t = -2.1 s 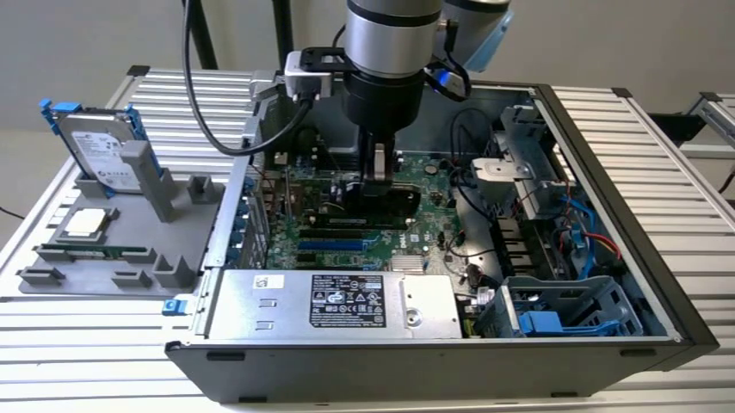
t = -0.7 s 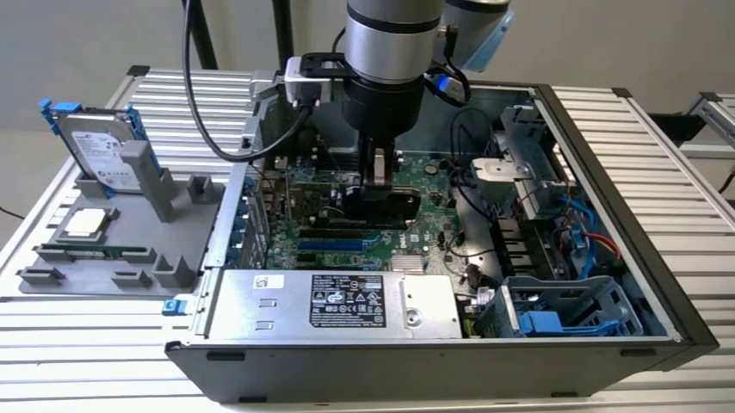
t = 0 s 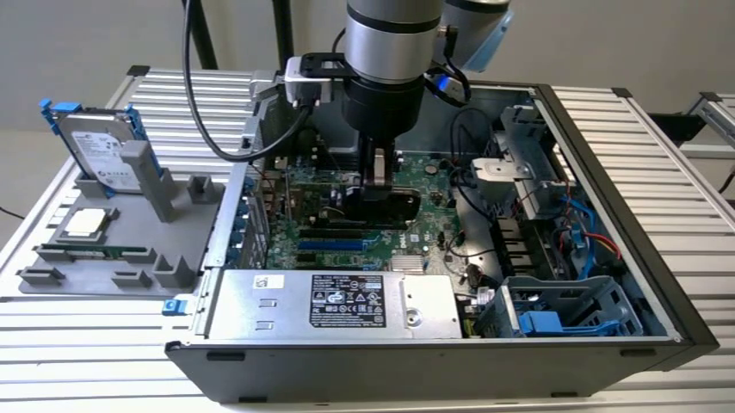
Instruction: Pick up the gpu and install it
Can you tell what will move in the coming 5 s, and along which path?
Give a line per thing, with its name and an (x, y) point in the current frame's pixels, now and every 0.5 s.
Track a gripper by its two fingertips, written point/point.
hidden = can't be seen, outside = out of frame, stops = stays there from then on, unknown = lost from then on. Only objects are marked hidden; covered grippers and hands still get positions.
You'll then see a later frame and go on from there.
black graphics card: (355, 204) (355, 205) (355, 206) (355, 206) (353, 209) (352, 211) (351, 212) (349, 213) (348, 214) stops
gripper: (367, 203)/(367, 203) (367, 203)/(367, 203) (367, 203)/(367, 203) (367, 205)/(367, 205) (367, 209)/(367, 209) (363, 211)/(363, 211) (360, 212)/(360, 212) stops

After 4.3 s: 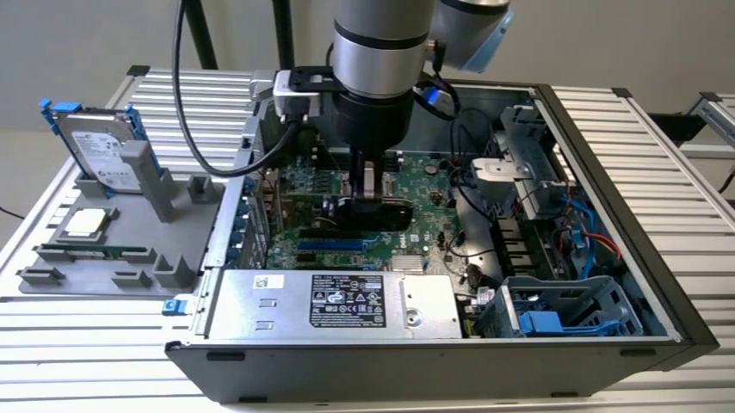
black graphics card: (347, 215) (344, 216) (341, 217) (337, 218) (334, 220) (332, 220) (330, 220) (327, 220) stops
gripper: (359, 213)/(359, 213) (359, 215)/(359, 215) (358, 216)/(358, 216) (355, 218)/(355, 218) (349, 220)/(349, 220) (346, 221)/(346, 221) (344, 221)/(344, 221) (341, 221)/(341, 221) stops

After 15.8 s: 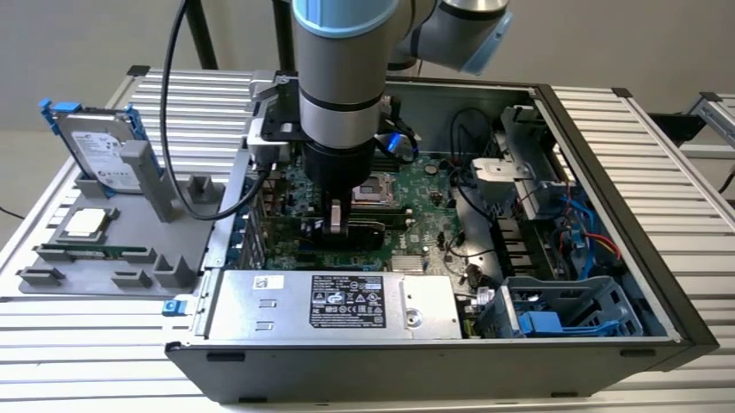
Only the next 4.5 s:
gripper: (334, 241)/(334, 241) (334, 241)/(334, 241) (335, 211)/(334, 264) (334, 211)/(334, 264) (335, 204)/(334, 257) (335, 192)/(334, 246) (335, 180)/(335, 234) (336, 173)/(335, 228) (335, 206)/(335, 206) (334, 205)/(334, 205)

